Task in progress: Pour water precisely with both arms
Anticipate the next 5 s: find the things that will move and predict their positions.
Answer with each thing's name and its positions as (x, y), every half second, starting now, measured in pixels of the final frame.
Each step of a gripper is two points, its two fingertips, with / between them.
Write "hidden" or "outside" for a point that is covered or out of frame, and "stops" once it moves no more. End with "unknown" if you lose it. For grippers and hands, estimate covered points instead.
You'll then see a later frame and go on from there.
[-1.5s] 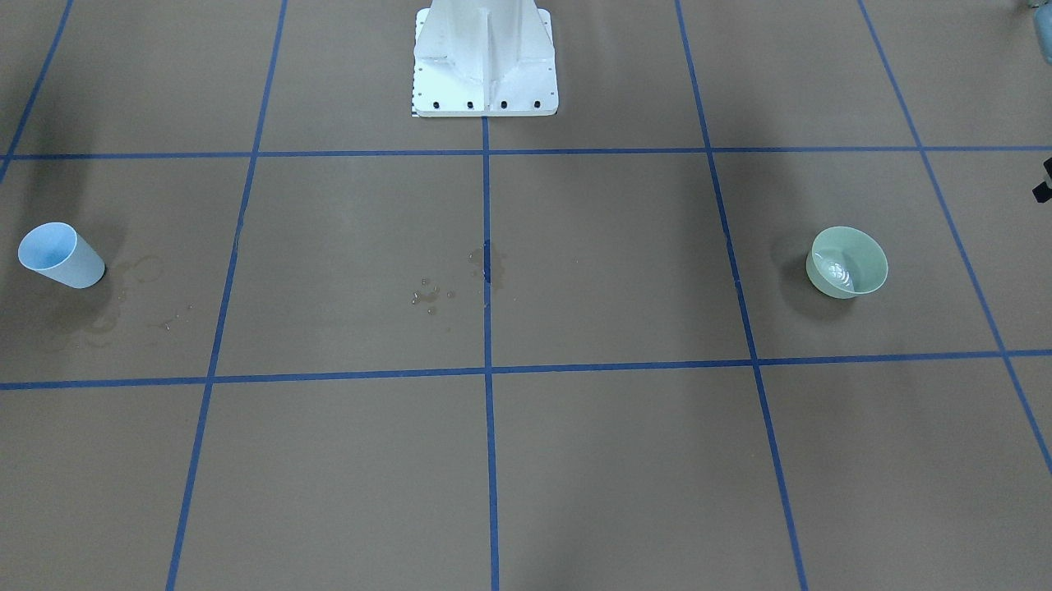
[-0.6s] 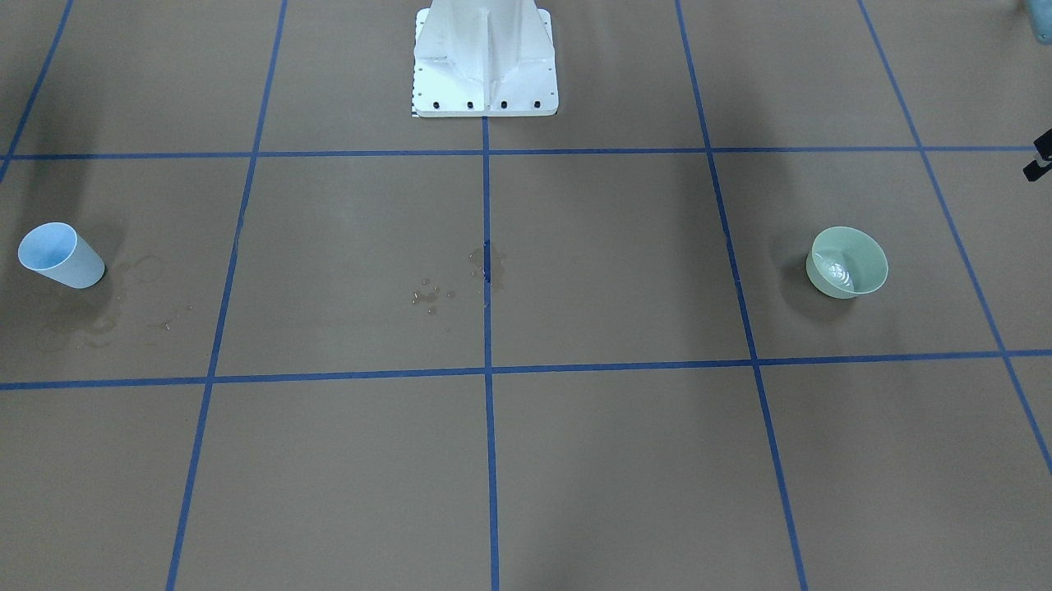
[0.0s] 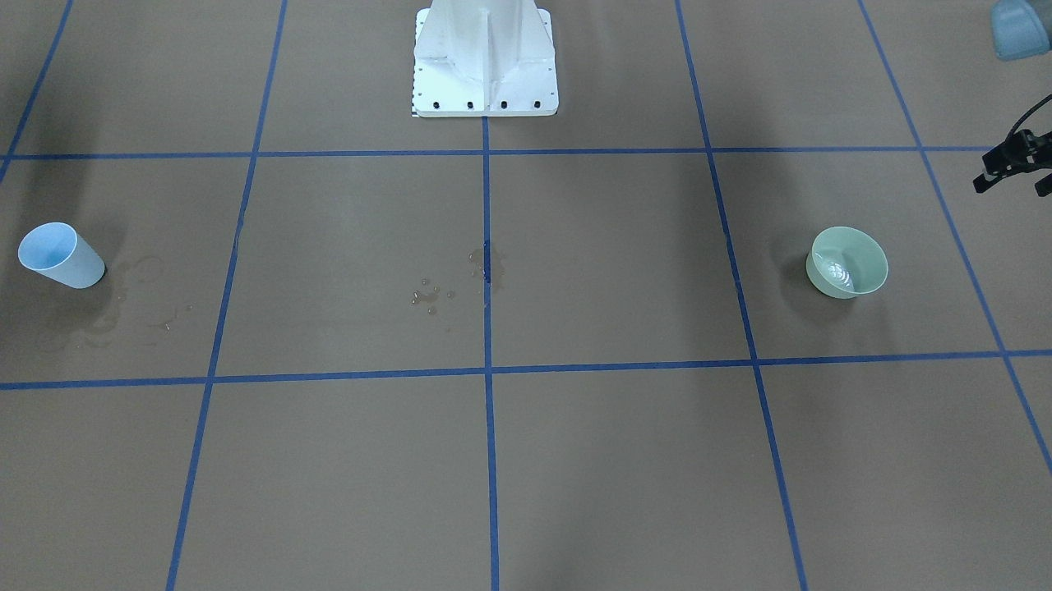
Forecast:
pale green bowl: (847, 263) (847, 263) (847, 263) (847, 263) (797, 262) (678, 261) (559, 260) (509, 263) (496, 269) (485, 275) (487, 281)
robot's left gripper: (1034, 193)/(977, 189) (972, 223)/(917, 217) (910, 252)/(860, 246) (893, 263)/(847, 258) (850, 264)/(848, 264) (742, 272)/(740, 272) (568, 253)/(566, 253) (516, 258)/(515, 258) (514, 265)/(513, 266) (518, 270)/(516, 270) (520, 273)/(516, 274)

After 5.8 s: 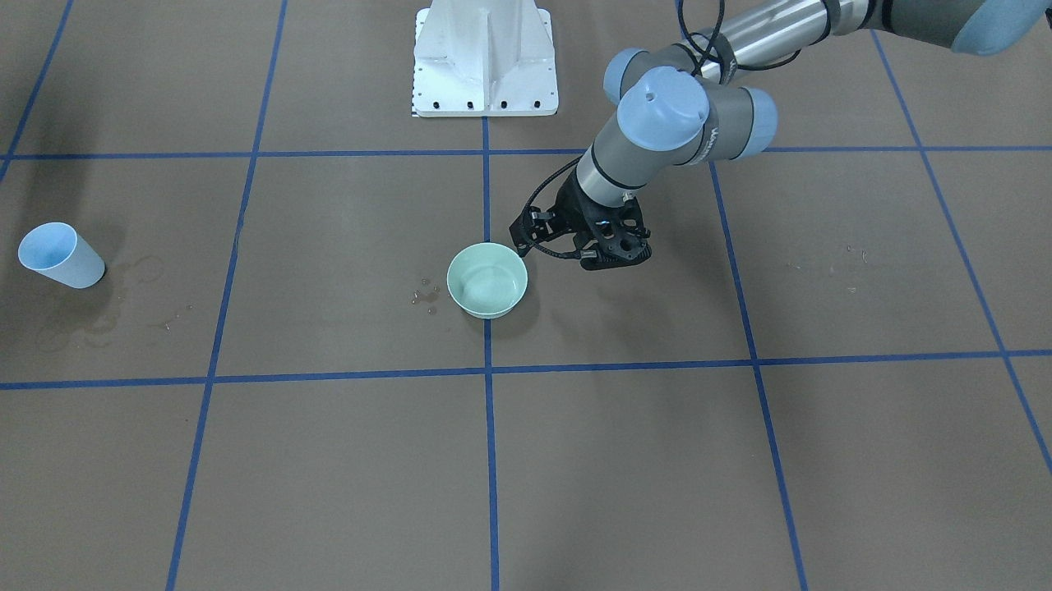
robot's left gripper: (574, 245)/(522, 250) (604, 214)/(552, 221) stops
robot's right gripper: outside outside outside (3, 200)/outside (27, 211)/outside (65, 213)/(11, 246) (79, 221)/(24, 254) (80, 227)/(22, 259) (85, 233)/(28, 264) (97, 241)/(39, 272) (95, 244)/(36, 274)

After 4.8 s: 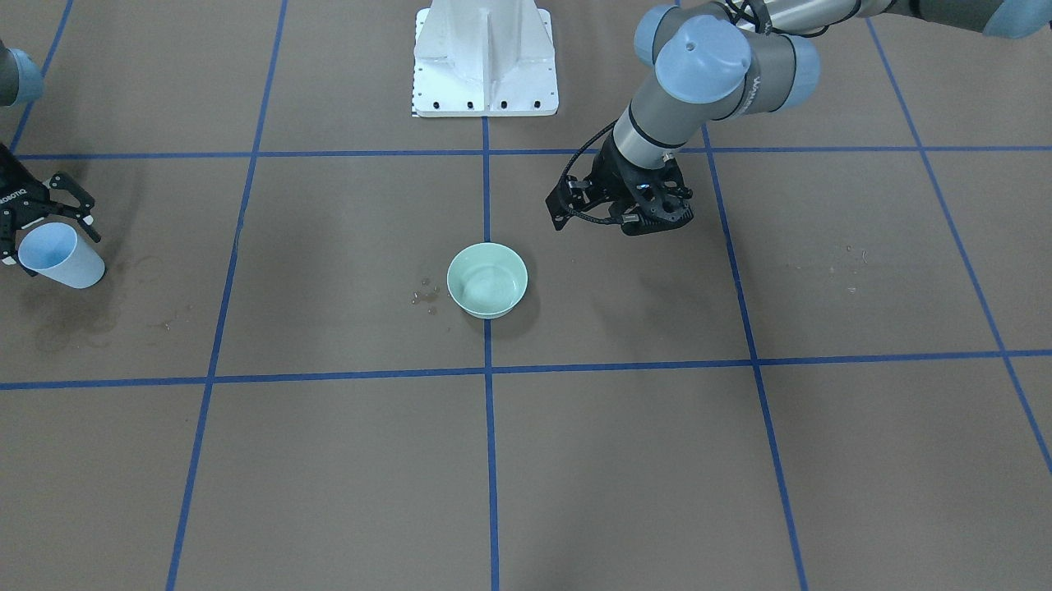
light blue cup: (61, 256) (62, 256) (63, 256) (73, 260) (96, 266) (151, 269) (247, 264) (325, 252) (388, 238) (424, 232) (426, 237)
robot's left gripper: (610, 216)/(558, 224) (610, 217)/(559, 225) (610, 217)/(558, 225) (611, 217)/(559, 225) (614, 218)/(561, 226) (628, 229)/(575, 238) (650, 248)/(597, 258) (669, 261)/(616, 271) (684, 263)/(631, 274) (714, 264)/(663, 275) (789, 265)/(738, 274)
robot's right gripper: (97, 243)/(38, 274) (94, 245)/(36, 275) (90, 249)/(40, 275) (94, 252)/(51, 275) (121, 259)/(77, 284) (174, 259)/(129, 284) (284, 261)/(240, 285) (396, 239)/(355, 257) (430, 226)/(396, 240) (447, 231)/(422, 245) (440, 241)/(426, 254)

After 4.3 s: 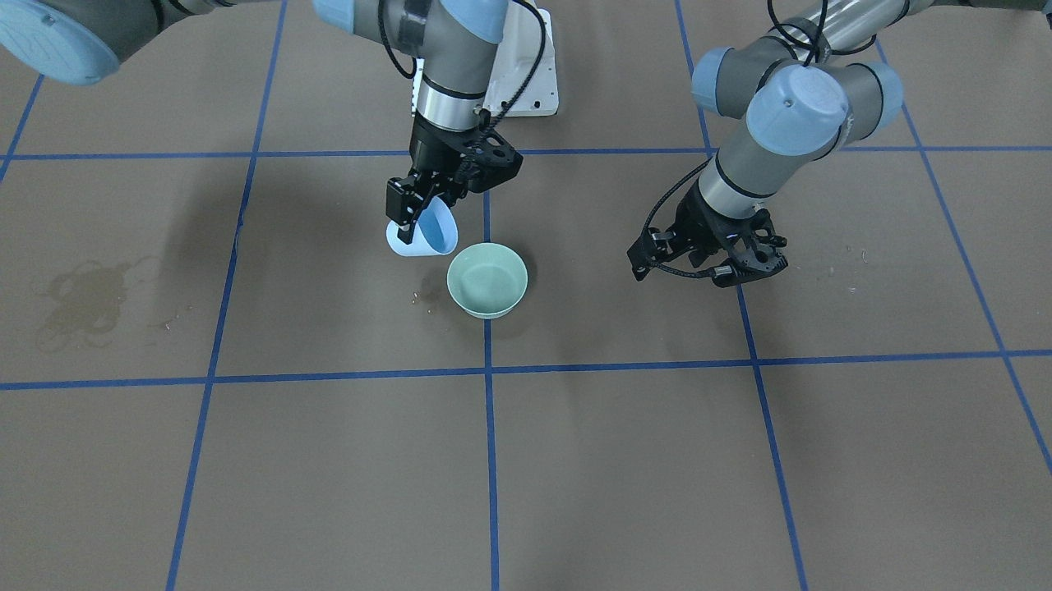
light blue cup: (422, 230) (425, 234) (428, 239) (427, 240) (424, 237) (423, 241) (425, 249) (427, 257) (366, 261) (256, 262) (151, 263)
robot's left gripper: (694, 263)/(642, 274) (755, 264)/(704, 274) (810, 267)/(758, 276) (817, 267)/(766, 276) (819, 269)/(768, 279) (820, 271)/(770, 281) (821, 272)/(771, 283) (818, 273)/(768, 282) (806, 273)/(754, 281) (793, 272)/(740, 279) (783, 269)/(730, 276)
robot's right gripper: (441, 226)/(412, 240) (444, 237)/(425, 251) (440, 237)/(429, 249) (451, 239)/(445, 251) (438, 236)/(435, 247) (424, 234)/(425, 244) (428, 236)/(427, 245) (444, 257)/(428, 261) (381, 276)/(337, 281) (266, 274)/(210, 278) (178, 267)/(125, 268)

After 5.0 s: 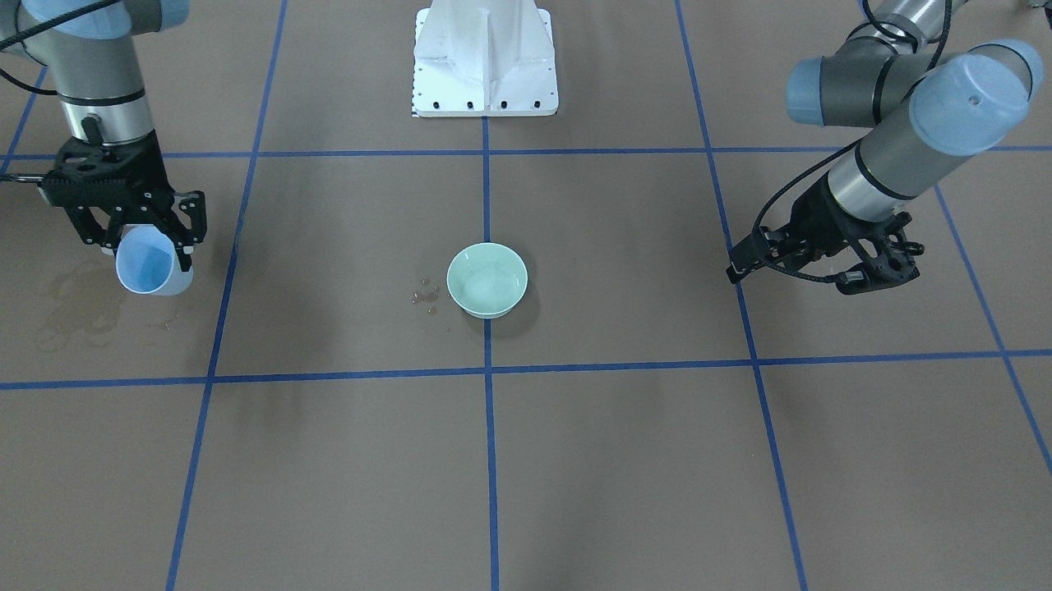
pale green bowl: (487, 281) (487, 281) (487, 281) (487, 281) (487, 281) (487, 281) (487, 281) (487, 281) (487, 281) (487, 281) (527, 275)
light blue cup: (153, 263) (120, 263) (87, 264) (76, 261) (87, 255) (98, 249) stops
robot's left gripper: (783, 269)/(731, 277) (780, 267)/(728, 275) (778, 265)/(726, 273) (769, 264)/(716, 272) (766, 263)/(714, 271) (766, 262)/(713, 270) (750, 259)/(698, 268) (649, 250)/(595, 257) (555, 259)/(502, 267) (535, 271)/(496, 277) (519, 272)/(518, 272)
robot's right gripper: (182, 267)/(128, 268) (139, 285)/(94, 286) (92, 275)/(47, 276) (111, 261)/(66, 263) (125, 256)/(80, 259) (131, 246)/(68, 250) (127, 228)/(63, 234) (112, 228)/(47, 235) (74, 228)/(7, 239) (57, 230)/outside (42, 232)/outside

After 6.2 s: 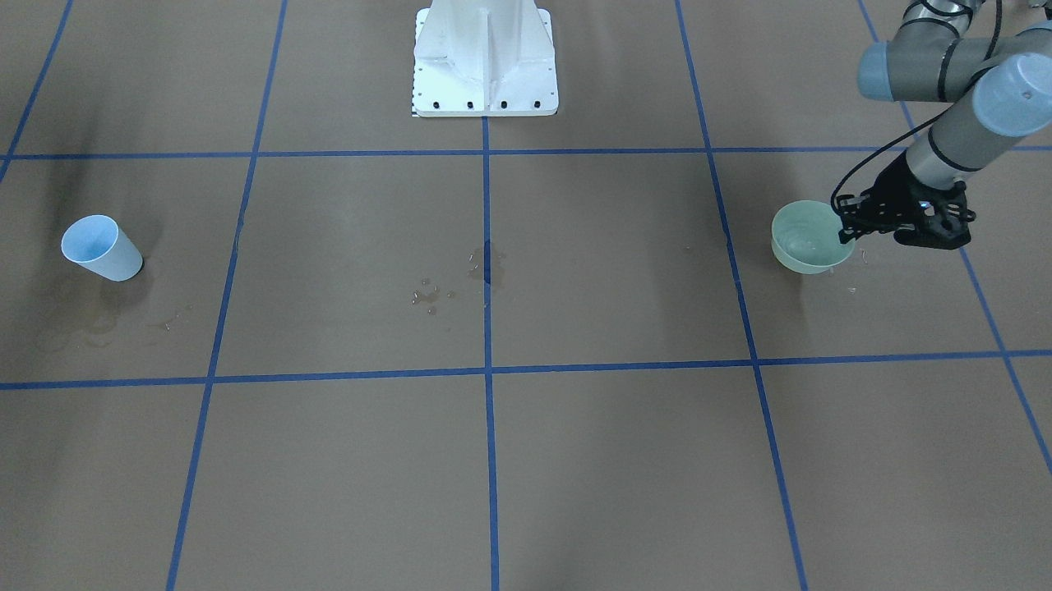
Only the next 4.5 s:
pale green bowl: (812, 236) (830, 240) (848, 244) (861, 246) stops
robot's left gripper: (843, 240)/(842, 239) (888, 240)/(887, 240) (927, 244)/(892, 240) (1009, 239)/(949, 231) outside/(1016, 217) outside/(1035, 212) outside/(1040, 217) outside/(1041, 218) outside/(1043, 219) outside/(1040, 206)

